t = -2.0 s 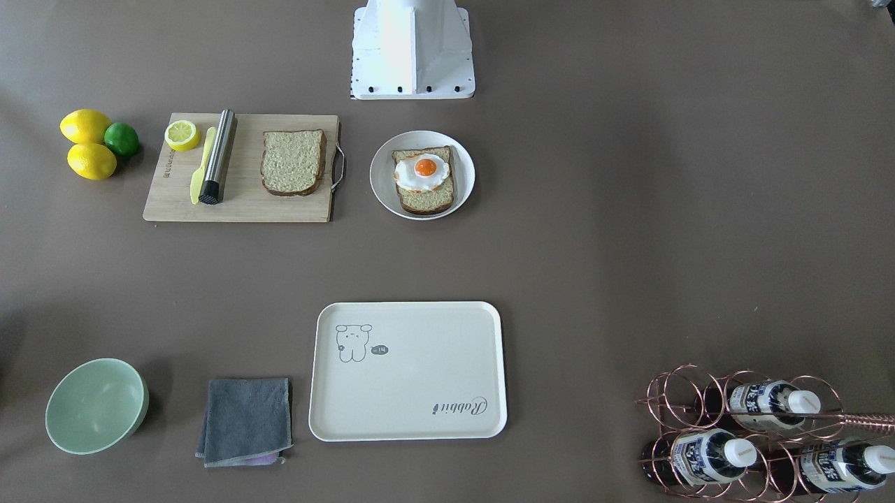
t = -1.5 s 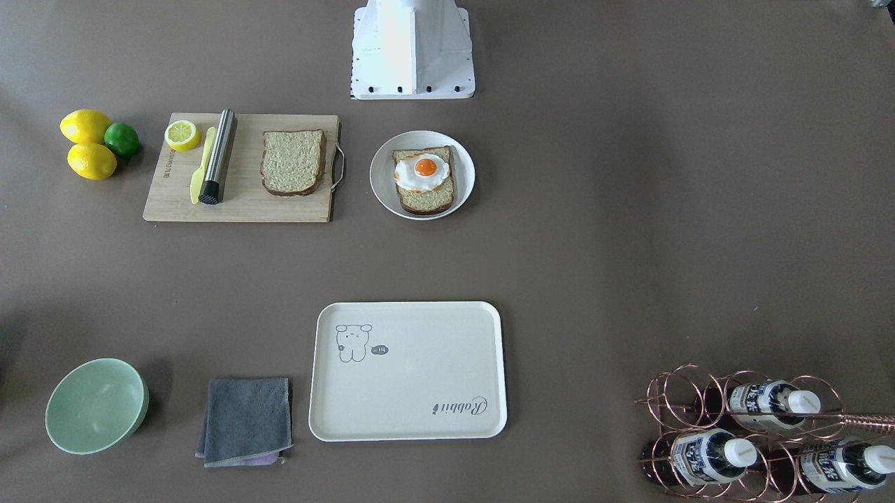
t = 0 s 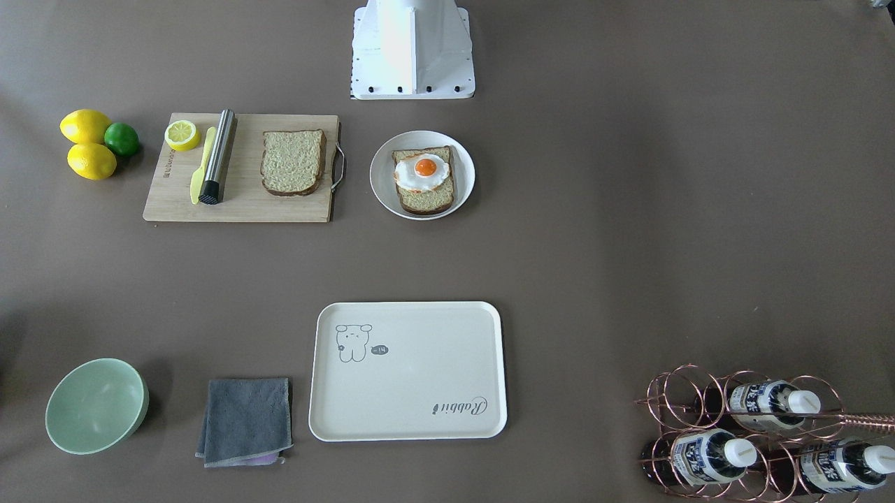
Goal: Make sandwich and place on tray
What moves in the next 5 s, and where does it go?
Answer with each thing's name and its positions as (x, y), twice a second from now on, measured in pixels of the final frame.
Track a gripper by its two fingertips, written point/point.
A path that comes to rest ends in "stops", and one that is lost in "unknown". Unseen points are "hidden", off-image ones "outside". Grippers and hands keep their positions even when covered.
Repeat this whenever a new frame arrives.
robot's left gripper: outside outside outside outside outside/(851, 217) (886, 232)/(824, 219) (851, 229)/(792, 214) (827, 229)/(771, 215) (806, 228)/(752, 213) stops
robot's right gripper: outside outside outside outside outside outside (80, 235)/(20, 249) (188, 226)/(135, 240) (259, 189)/(211, 204) (284, 171)/(238, 185) (289, 157)/(247, 171)

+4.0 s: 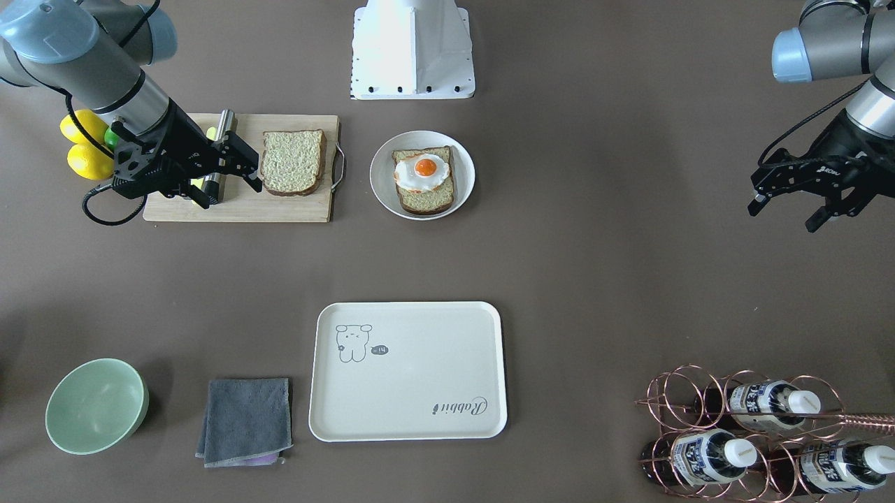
plain bread slice: (292, 162) (292, 162) (292, 162) (292, 162) (292, 162) (292, 162) (292, 161) (291, 158) (291, 155) (313, 150) (336, 144)
robot's right gripper: (257, 190)/(209, 205) (283, 171)/(238, 186) (289, 157)/(247, 171) (292, 153)/(256, 165) (287, 152)/(258, 161) (281, 154)/(258, 160) (276, 156)/(260, 160) (271, 156)/(269, 157) (265, 146)/(264, 147) (278, 130)/(276, 131) (309, 138)/(308, 139)

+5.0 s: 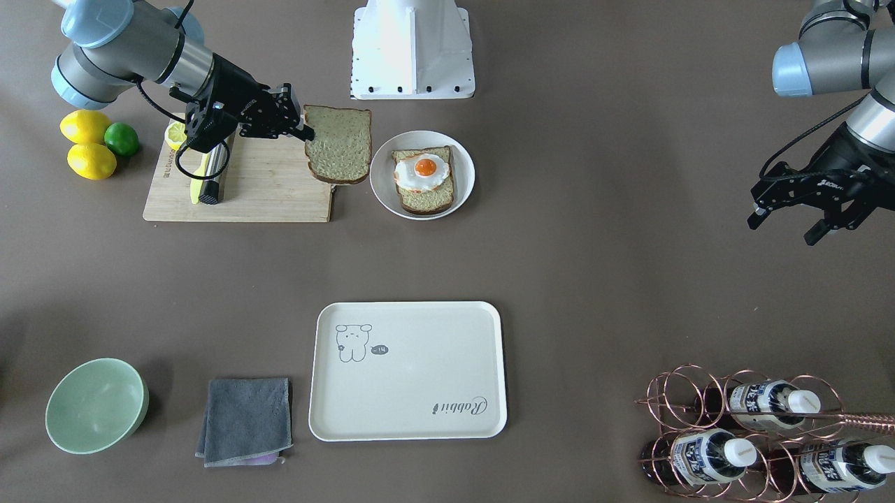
plain bread slice: (337, 144) (379, 143) (415, 145) (425, 160) (424, 163) stops
robot's left gripper: (805, 241)/(752, 226) (805, 242)/(752, 227) (806, 246)/(753, 232) (806, 247)/(753, 233) (806, 248)/(753, 234) (805, 251)/(752, 237) (804, 257)/(751, 242) (804, 258)/(751, 244) (804, 258)/(751, 245) (804, 259)/(751, 245) (752, 263)/(702, 252)
robot's right gripper: (312, 137)/(310, 138) (363, 126)/(361, 127) (390, 139)/(388, 140) (401, 154)/(400, 154) (399, 163)/(398, 163) (398, 160)/(397, 161) (402, 156)/(401, 156) (401, 157)/(400, 157) (400, 159)/(395, 162) (408, 149)/(379, 167) (395, 148)/(361, 168)

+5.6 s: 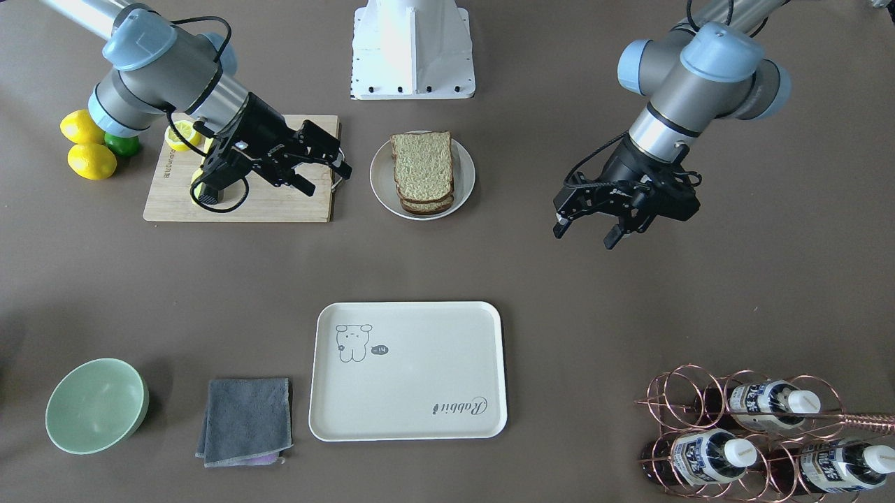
plain bread slice: (422, 166) (422, 166) (422, 166) (422, 166) (422, 166) (422, 166) (422, 166) (420, 164) (415, 156) (410, 152) (406, 147)
robot's left gripper: (605, 246)/(558, 236) (526, 211)/(481, 200) (504, 198)/(460, 187) (502, 197)/(460, 184) (504, 190)/(463, 179) (503, 183)/(466, 174) (485, 174)/(462, 168) (475, 171)/(460, 167) (467, 169)/(463, 168) stops
robot's right gripper: (348, 177)/(314, 192) (225, 219)/(187, 229) (114, 244)/(65, 252) (19, 245)/outside outside outside outside outside outside stops

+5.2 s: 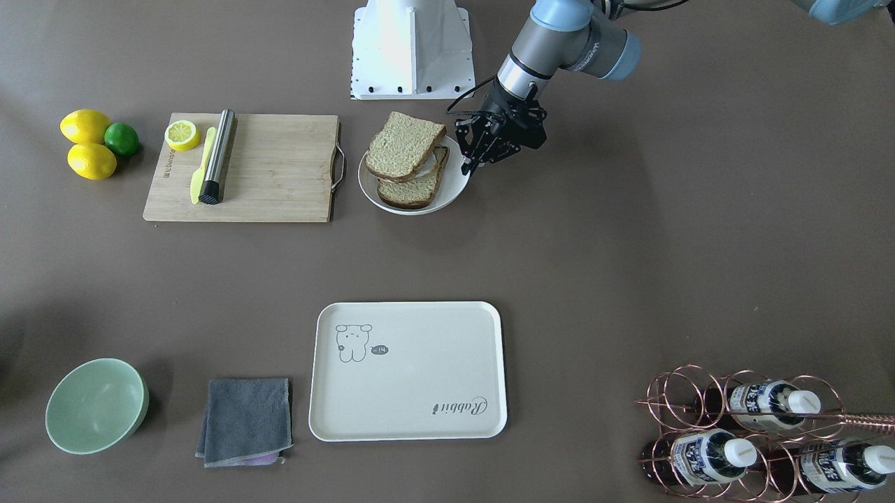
plain bread slice: (404, 145) (394, 170) (384, 194) (375, 220) (382, 262) (383, 294) (382, 322) (382, 351) (384, 357) stops
round white plate: (414, 172) (408, 194) (401, 217) (397, 241) (406, 280) (409, 311) (410, 341) (411, 370) (412, 376) stops
bread slice with fried egg: (413, 173) (405, 196) (398, 218) (392, 242) (402, 281) (405, 312) (406, 340) (407, 367) (409, 373) stops
robot's left gripper: (466, 174)/(465, 173) (468, 187)/(466, 187) (453, 204)/(452, 204) (445, 217)/(444, 217) (453, 246)/(452, 246) (457, 291)/(456, 292) (456, 321)/(455, 322) (456, 329)/(455, 330) (456, 332)/(455, 333) (464, 329)/(450, 339) (471, 318)/(437, 337)

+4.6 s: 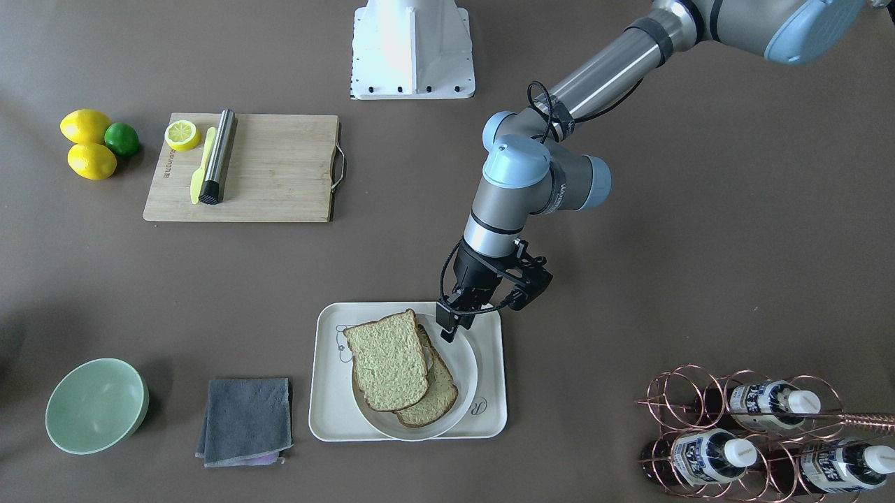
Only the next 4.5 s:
robot's left gripper: (464, 327)/(448, 339) (469, 314)/(433, 333) (502, 283)/(458, 293) (591, 235)/(539, 237) (694, 215)/(638, 221) (837, 226)/(775, 223) outside/(840, 210) outside/(886, 196) outside outside

